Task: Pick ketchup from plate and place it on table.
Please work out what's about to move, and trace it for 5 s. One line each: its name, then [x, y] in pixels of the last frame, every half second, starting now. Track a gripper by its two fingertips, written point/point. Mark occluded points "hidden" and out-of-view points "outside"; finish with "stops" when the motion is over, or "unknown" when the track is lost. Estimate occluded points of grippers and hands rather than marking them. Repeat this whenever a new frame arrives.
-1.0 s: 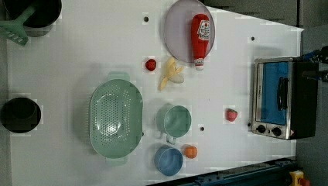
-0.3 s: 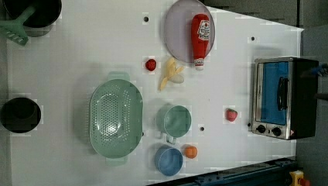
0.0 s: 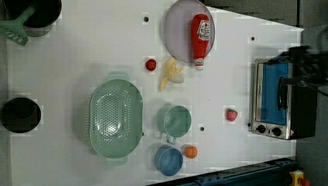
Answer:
red ketchup bottle: [200, 40] [200, 40] [200, 40] [200, 40] [200, 35] [202, 36] [215, 41] [227, 46] [268, 60] [274, 84] [235, 101]
black robot gripper: [264, 64]/[283, 81] [223, 67]/[240, 75] [212, 56]/[229, 63] [198, 45]/[215, 50] [191, 40]/[207, 45] [195, 34]/[207, 38] [208, 37]/[220, 42] [221, 40]/[234, 46] [261, 54]/[275, 62] [269, 77]/[282, 87] [230, 95]/[241, 102]

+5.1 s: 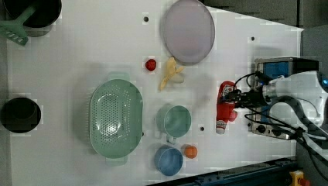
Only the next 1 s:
red ketchup bottle: [225, 105] [216, 105] [211, 105]
black robot gripper: [220, 99]/[232, 105] [218, 94]/[231, 101] [240, 80]/[256, 91]

